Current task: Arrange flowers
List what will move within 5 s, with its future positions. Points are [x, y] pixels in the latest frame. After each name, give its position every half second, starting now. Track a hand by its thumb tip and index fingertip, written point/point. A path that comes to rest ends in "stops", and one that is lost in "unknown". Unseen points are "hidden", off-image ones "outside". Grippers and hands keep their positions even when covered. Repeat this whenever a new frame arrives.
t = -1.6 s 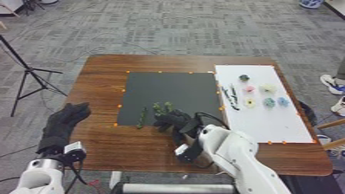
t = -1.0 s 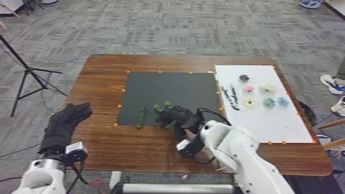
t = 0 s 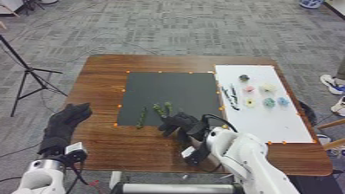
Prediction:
right hand: [159, 129]/[162, 119] [158, 127]/[161, 116] [158, 124]/[161, 114] [163, 111]/[171, 101] [196, 88]/[206, 82] [216, 93]/[228, 85] [224, 89]/[237, 81] [224, 96]/[236, 87] [227, 99]/[235, 92] [230, 99]/[233, 96] [222, 97]/[226, 93]

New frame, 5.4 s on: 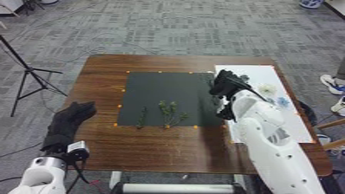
dark green V-shaped stem: [216, 92] [207, 96] [205, 100] [202, 105] [201, 107] stops
right hand: [210, 92]/[215, 88] [201, 95]/[205, 92] [198, 98]/[201, 95] [196, 103]/[199, 100] [194, 104]/[199, 100] [193, 104]/[200, 100] [193, 102]/[202, 98] [190, 90]/[196, 96] [187, 100]/[194, 99] [184, 107]/[193, 103] [183, 108]/[193, 104]

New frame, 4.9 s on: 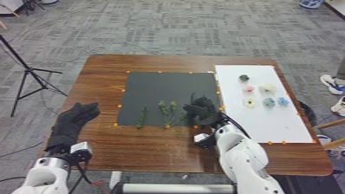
right hand: [183, 108]/[192, 104] [184, 108]/[193, 104] [185, 109]/[194, 105] [187, 111]/[196, 106] [187, 112]/[196, 107] [185, 112]/[195, 107] [188, 112]/[198, 105] [211, 109]/[218, 102] [234, 107]/[239, 98] [239, 104]/[242, 96] [240, 100]/[242, 95]

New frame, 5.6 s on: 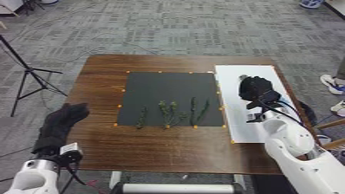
white flower with dark centre: [246, 101] [194, 85] [139, 99] [138, 102] [135, 104] [132, 107] [131, 110] [130, 114] stops
left hand: [88, 112]/[86, 105] [69, 109]/[67, 101] [68, 107]/[67, 100] [74, 105]/[74, 98] [77, 104]/[76, 96] [79, 102]/[77, 95] [80, 101]/[79, 94] [81, 100]/[79, 93] [81, 100]/[79, 93] [78, 101]/[76, 94] [77, 102]/[75, 95]
right hand: [241, 96]/[241, 93] [189, 80]/[189, 76] [133, 94]/[130, 90] [130, 98]/[127, 93] [128, 101]/[125, 96] [127, 105]/[123, 99] [126, 108]/[122, 102] [124, 110]/[122, 102] [125, 106]/[123, 96] [148, 81]/[148, 68] [234, 60]/[240, 45]

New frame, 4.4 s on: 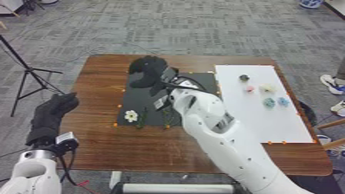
left hand: [78, 101]/[76, 94] [77, 102]/[75, 95] [78, 104]/[75, 96] [79, 105]/[76, 97] [80, 106]/[77, 98] [75, 107]/[73, 99] [78, 106]/[76, 98] [81, 105]/[79, 97] [84, 104]/[82, 96] [87, 103]/[85, 95] [88, 103]/[85, 95]
right hand: [130, 85]/[130, 72] [217, 64]/[222, 49] [255, 84]/[263, 74] [261, 102]/[269, 94] [263, 107]/[267, 101] [248, 93]/[250, 88] [176, 68]/[175, 63] [165, 79]/[163, 73] [153, 90]/[150, 84] [142, 101]/[137, 94] [142, 101]/[137, 93]

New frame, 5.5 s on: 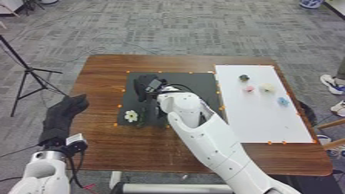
right hand: [141, 100]/[136, 91] [141, 102]/[136, 91] [139, 102]/[136, 91] [135, 98]/[137, 88] [133, 97]/[138, 87] [134, 105]/[139, 95] [134, 108]/[138, 97] [133, 104]/[137, 92] [161, 71]/[163, 57] [216, 50]/[218, 36] [256, 66]/[260, 55]

